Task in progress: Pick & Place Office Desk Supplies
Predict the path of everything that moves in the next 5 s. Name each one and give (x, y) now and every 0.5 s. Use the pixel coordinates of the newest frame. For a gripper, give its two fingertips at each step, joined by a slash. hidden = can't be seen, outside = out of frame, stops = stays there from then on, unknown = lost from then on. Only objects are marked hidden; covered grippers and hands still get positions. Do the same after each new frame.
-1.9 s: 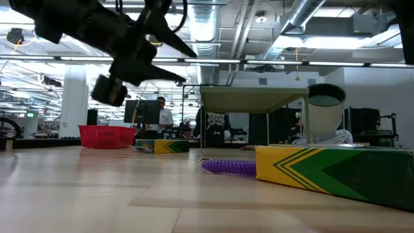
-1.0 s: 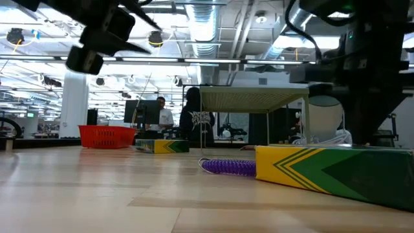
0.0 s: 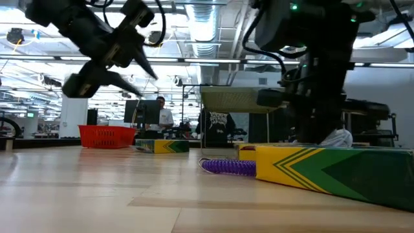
yellow and green crayon box: (276, 156) (250, 155) (238, 154) (229, 154) (221, 154) (217, 154) (216, 154) (213, 154) (212, 154) stops
robot's left gripper: (143, 95)/(156, 80) (139, 116)/(155, 98) (163, 144)/(177, 130) (178, 143)/(184, 137) (160, 157)/(169, 150) (159, 161)/(168, 154) (161, 159)/(171, 152) (158, 160)/(168, 153) (160, 160)/(169, 153) (159, 152)/(169, 145) (153, 156)/(163, 150)
robot's right gripper: (303, 156)/(303, 156) (287, 154)/(287, 154) (286, 153)/(286, 153) (275, 150)/(275, 150) (257, 141)/(257, 141) (247, 136)/(247, 136) (257, 141)/(257, 141) (249, 139)/(249, 139) (243, 135)/(243, 135) (252, 142)/(252, 142) (237, 135)/(237, 135)

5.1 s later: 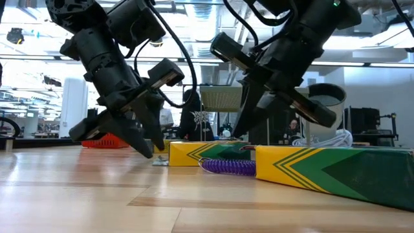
yellow and green crayon box: (209, 154) (201, 153) (187, 146) (171, 137) (149, 119) (92, 62) (25, 5) hidden hidden hidden hidden
robot's left gripper: (152, 157)/(162, 151) (151, 158)/(161, 151) (147, 159)/(157, 153) (154, 153)/(154, 153) (133, 93)/(133, 93) (109, 16)/(109, 16) outside outside outside outside outside
robot's right gripper: (237, 134)/(237, 134) (252, 149)/(252, 149) (234, 158)/(234, 158) (228, 148)/(228, 148) (254, 129)/(258, 131) (258, 71)/(262, 74) (259, 60)/(261, 61) (264, 54)/(265, 55) (266, 53)/(267, 54) stops

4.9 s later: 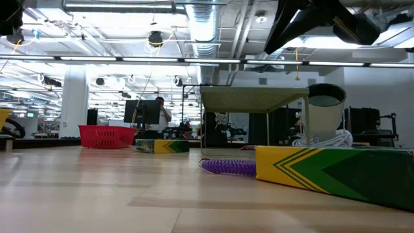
yellow and green crayon box: hidden hidden hidden hidden hidden (1, 72) (3, 89) (5, 101) stops
yellow plastic basket: (3, 120) (3, 125) (4, 127) (4, 127) (4, 128) (5, 129) stops
robot's right gripper: (268, 52)/(269, 53) (269, 51)/(270, 52) (268, 51)/(269, 52) (268, 51)/(269, 52) (268, 51)/(269, 52) (268, 51)/(269, 52) (268, 50)/(270, 51) (268, 50)/(270, 52) (271, 55)/(272, 56) (305, 53)/(307, 55) (286, 118)/(304, 130)

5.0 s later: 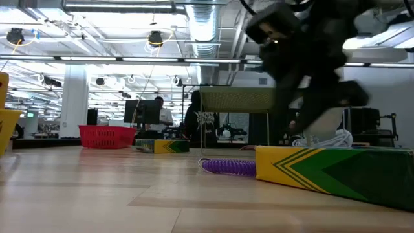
yellow and green crayon box: (342, 175) (342, 175) (344, 176) (344, 177) (349, 180) (361, 183) (369, 186) (369, 186) (364, 187) (326, 179) (280, 169)
purple spiral coil keychain: (232, 167) (232, 167) (232, 167) (232, 167) (232, 167) (232, 167) (232, 167) (232, 167) (232, 167) (226, 166) (218, 165)
robot's right gripper: (286, 118)/(304, 130) (277, 135)/(296, 159) (290, 131)/(301, 150) (285, 148)/(293, 160) (257, 139)/(266, 165) (259, 121)/(266, 149) (328, 81)/(334, 113) outside outside (329, 133)/(345, 162) (275, 15)/(287, 39)

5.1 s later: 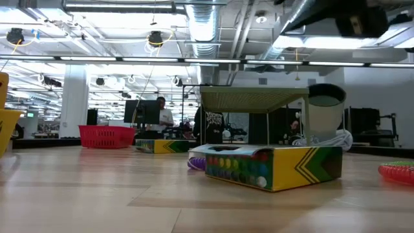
yellow and green crayon box: (271, 167) (271, 167) (271, 167) (271, 167) (271, 167) (276, 164) (276, 133) (178, 39) (64, 6) hidden hidden
robot's left gripper: outside outside (206, 73)/(237, 25) (165, 155)/(202, 120) (204, 176)/(236, 143) (209, 164)/(229, 143) (256, 84)/(256, 83) outside outside outside outside
robot's right gripper: (278, 9)/(289, 31) outside outside outside outside outside outside outside/(314, 0) outside/(302, 9) outside/(296, 13) outside/(295, 14)

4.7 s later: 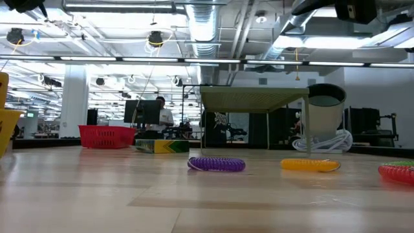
yellow and green crayon box: (2, 102) (2, 102) (2, 102) (2, 102) (4, 102) (6, 104) (9, 107) stops
yellow and green crayon box: hidden hidden hidden hidden (1, 67) (2, 79) (4, 94) stops
robot's left gripper: outside outside outside outside outside outside outside outside (63, 62)/(64, 62) (49, 102)/(49, 102) (21, 120)/(21, 120)
robot's right gripper: outside/(296, 14) outside/(295, 14) outside/(300, 15) outside/(304, 11) outside/(306, 8) outside/(308, 6) outside/(305, 2) outside/(305, 2) outside/(302, 3) outside/(303, 3) outside/(305, 8)

